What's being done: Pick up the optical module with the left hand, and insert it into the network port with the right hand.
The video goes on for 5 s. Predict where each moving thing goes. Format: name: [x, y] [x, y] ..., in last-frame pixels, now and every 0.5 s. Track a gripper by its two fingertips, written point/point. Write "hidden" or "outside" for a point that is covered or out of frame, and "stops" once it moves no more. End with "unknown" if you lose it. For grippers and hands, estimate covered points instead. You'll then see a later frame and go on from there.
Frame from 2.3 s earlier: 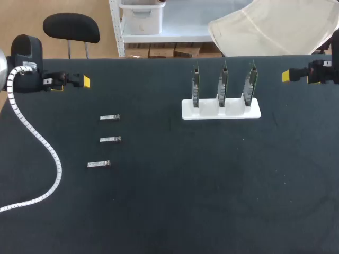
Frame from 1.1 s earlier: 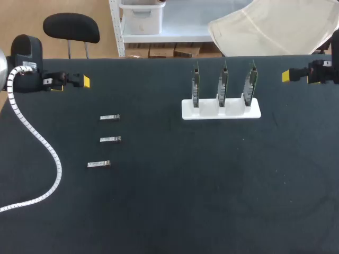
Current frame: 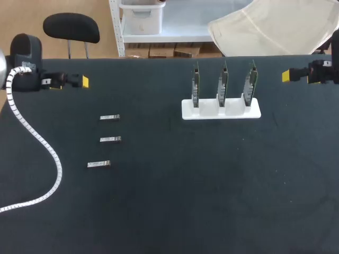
robot's left gripper: [61, 86]/[85, 84] [63, 85]/[84, 96] [63, 80]/[84, 89] [64, 81]/[84, 92] [76, 80]/[88, 102] [83, 88]/[88, 110] [93, 98]/[94, 121] [96, 99]/[95, 123] [98, 103]/[98, 126] [101, 104]/[101, 128] [101, 105]/[101, 128]

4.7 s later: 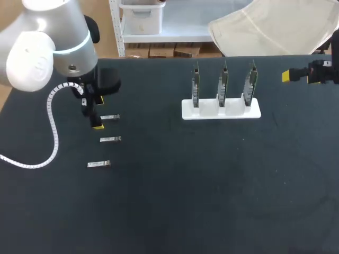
silver optical module: [110, 117] [110, 117] [110, 117] [110, 117] [110, 117] [110, 117] [112, 112] [114, 87] [109, 64] [114, 62] [139, 47]
robot's left gripper: [100, 104]/[100, 127] [103, 108]/[103, 130] [103, 109]/[102, 131] [104, 109]/[103, 131] [104, 110]/[103, 131] [104, 113]/[103, 126] [105, 116]/[105, 119] [110, 87]/[111, 90] [103, 70]/[105, 72] [107, 70]/[109, 72] [138, 50]/[139, 53]

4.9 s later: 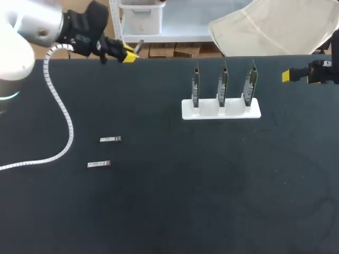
silver optical module: [137, 48] [148, 41] [158, 34] [171, 31] [184, 35] [192, 37] [197, 40] [198, 45] [199, 49] [201, 52] [200, 54]
robot's left gripper: [133, 54]/[134, 57] [156, 37]/[157, 40] [159, 36]/[160, 39] [171, 36]/[172, 39] [182, 41]/[182, 44] [192, 43]/[192, 46] [196, 47]/[196, 50] [197, 52]/[197, 55] [198, 58]/[198, 60] [199, 60]/[199, 62] [198, 61]/[198, 64]

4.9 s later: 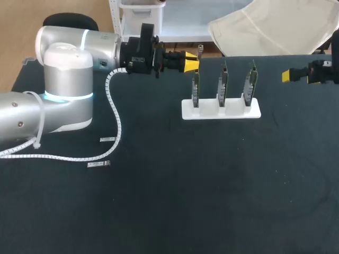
robot's right gripper: [285, 79]/[308, 80] [285, 79]/[308, 80] [285, 79]/[308, 80] [285, 79]/[308, 80] [285, 79]/[308, 80] [287, 71]/[310, 70] [267, 58]/[287, 52] [261, 57]/[279, 51] [256, 58]/[273, 49] [242, 57]/[253, 43] [231, 58]/[235, 42]

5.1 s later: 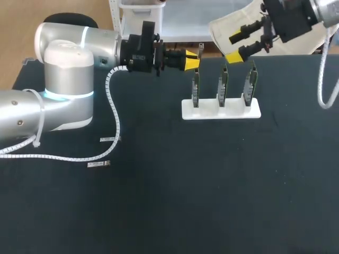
robot's left gripper: [198, 59]/[198, 62] [198, 59]/[198, 62] [198, 59]/[198, 62] [198, 59]/[198, 62] [198, 59]/[198, 62] [198, 59]/[198, 62] [198, 59]/[198, 62] [198, 59]/[198, 62] [198, 58]/[198, 64] [198, 52]/[199, 71] [196, 51]/[196, 71]
robot's right gripper: [228, 58]/[231, 41] [218, 56]/[216, 41] [210, 55]/[206, 41] [207, 57]/[204, 42] [202, 58]/[200, 42] [200, 55]/[198, 39] [200, 55]/[199, 40] [200, 51]/[199, 47] [201, 51]/[201, 49] [203, 51]/[203, 49] [205, 52]/[204, 50]

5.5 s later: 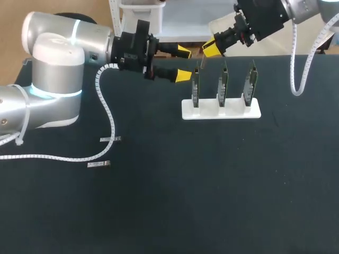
silver optical module: [204, 59] [204, 58] [205, 58] [206, 57] [208, 56] [206, 57] [203, 60] [199, 61] [198, 61] [198, 62] [197, 63]
robot's left gripper: [189, 55]/[190, 75] [181, 61]/[181, 81] [178, 65]/[179, 84] [181, 64]/[182, 83] stops
robot's right gripper: [205, 52]/[205, 50] [206, 52]/[205, 50] [206, 52]/[205, 49] [208, 51]/[207, 48] [209, 50]/[208, 47] [208, 50]/[208, 47] [202, 55]/[202, 52] [200, 54]/[199, 51] [197, 55]/[196, 52] stops

